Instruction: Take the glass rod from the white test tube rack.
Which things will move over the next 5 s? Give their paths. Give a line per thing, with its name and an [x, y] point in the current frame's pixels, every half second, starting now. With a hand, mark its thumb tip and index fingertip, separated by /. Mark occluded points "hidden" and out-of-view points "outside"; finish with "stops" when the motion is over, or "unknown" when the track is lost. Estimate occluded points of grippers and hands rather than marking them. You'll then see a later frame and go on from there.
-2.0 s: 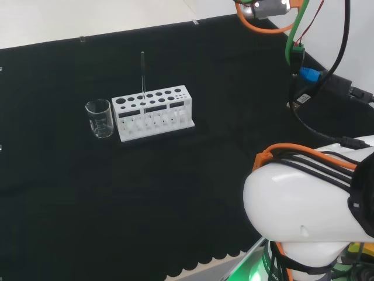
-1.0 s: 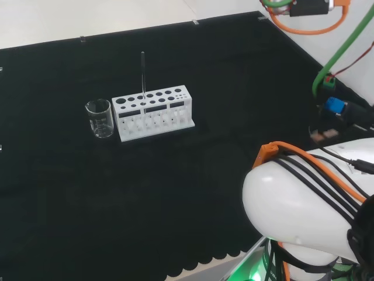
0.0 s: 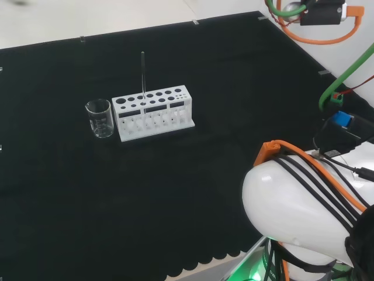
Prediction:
robot hand: outside outside outside outside outside outside outside outside [135, 27]/[136, 4] [134, 34]/[136, 14] [134, 42]/[135, 23]

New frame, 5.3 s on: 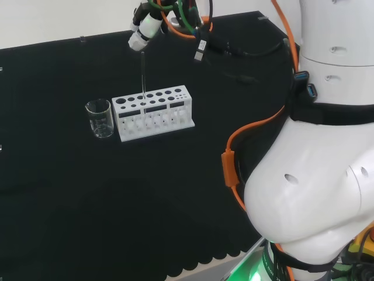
clear glass rod: [144, 91] [144, 91] [144, 91] [144, 91] [144, 91] [144, 91] [144, 91] [145, 89] [144, 85] [144, 77] [143, 69]
robot hand: [133, 46]/[135, 29] [134, 52]/[136, 36] [134, 57]/[136, 42] [133, 62]/[136, 47] [133, 68]/[138, 54] [133, 70]/[138, 58] [137, 73]/[138, 64] [141, 70]/[140, 64] [142, 65]/[141, 60] [142, 57]/[140, 52] [142, 49]/[140, 42]

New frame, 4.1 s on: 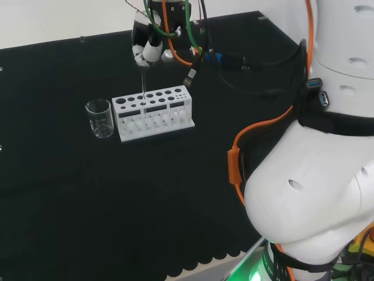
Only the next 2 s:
clear glass rod: [144, 84] [144, 75] [143, 67] [143, 56] [143, 44]
robot hand: [143, 64]/[141, 59] [142, 56]/[140, 50] [142, 47]/[139, 40] [143, 35]/[140, 28] [144, 24]/[140, 16]

